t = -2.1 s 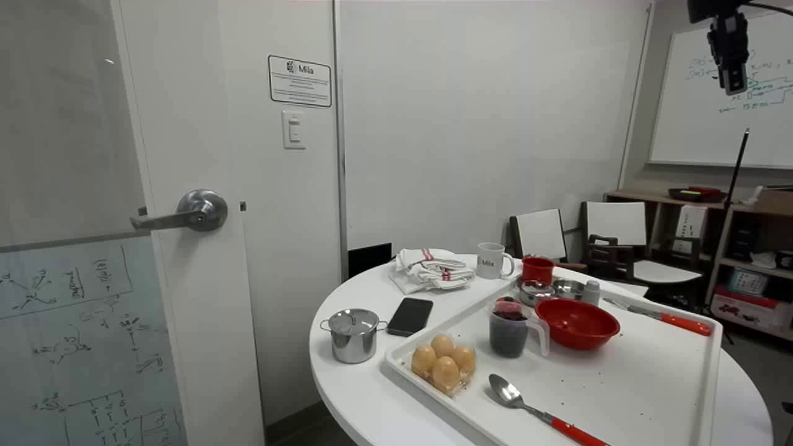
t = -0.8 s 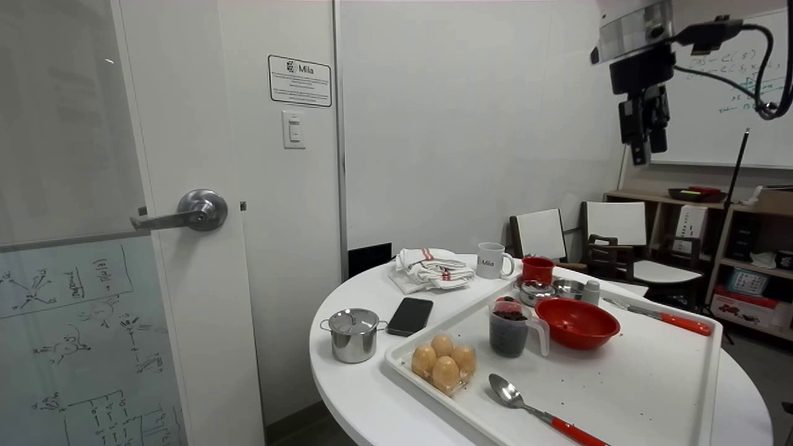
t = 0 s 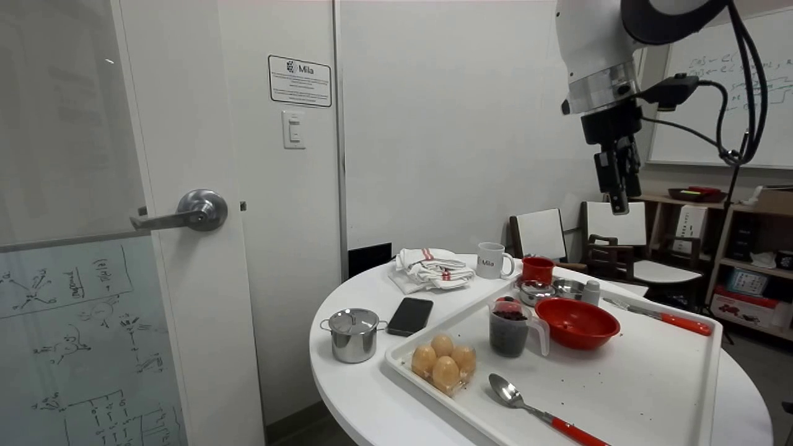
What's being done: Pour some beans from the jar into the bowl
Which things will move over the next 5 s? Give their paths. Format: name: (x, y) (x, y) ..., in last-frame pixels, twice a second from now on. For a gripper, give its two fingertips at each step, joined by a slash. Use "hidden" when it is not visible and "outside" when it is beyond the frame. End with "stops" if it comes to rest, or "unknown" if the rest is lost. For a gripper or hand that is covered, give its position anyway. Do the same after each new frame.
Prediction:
gripper: (633, 196)/(621, 213) (598, 245)/(588, 263) (582, 267)/(566, 283) (572, 286)/(553, 303) (568, 306)/(549, 326) (564, 307)/(543, 325) (557, 306)/(532, 324) (561, 311)/(538, 331) (562, 317)/(539, 337) (552, 327)/(532, 344) (545, 334)/(538, 340)

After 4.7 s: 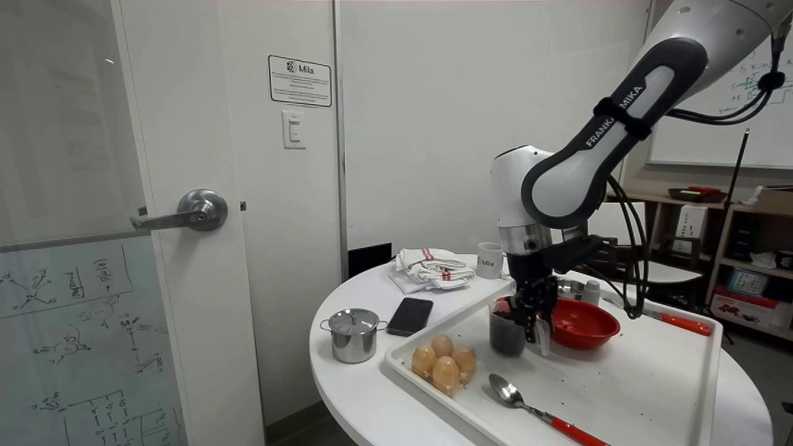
clear measuring jar of dark beans: (513, 332) (516, 331) (527, 325) (535, 300) (555, 291) (568, 289) (564, 289) (563, 288) (563, 288) (557, 288) (554, 283)
gripper: (548, 331)/(534, 343) (546, 335)/(540, 340) (562, 330)/(557, 335) (567, 297)/(562, 302) (590, 287)/(582, 290) (600, 287)/(589, 289) (594, 288)/(581, 290) (573, 286)/(558, 287) (568, 286)/(555, 287) (563, 283)/(548, 283) (565, 270)/(551, 268)

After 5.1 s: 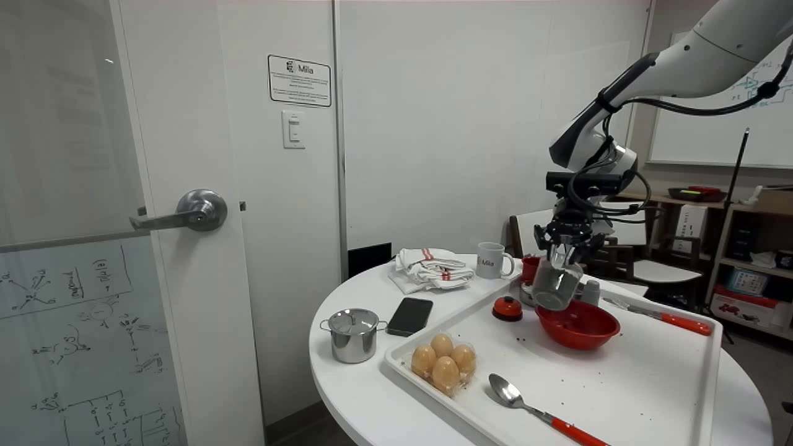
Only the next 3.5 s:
clear measuring jar of dark beans: (555, 281) (570, 287) (577, 292) (584, 301) (575, 295) (561, 291) (530, 294) (499, 298)
gripper: (570, 268)/(555, 265) (587, 269)/(572, 268) (597, 274)/(581, 272) (601, 288)/(585, 290) (593, 289)/(578, 293) (584, 291)/(571, 297) (543, 293)/(532, 297) (515, 305)/(505, 308)

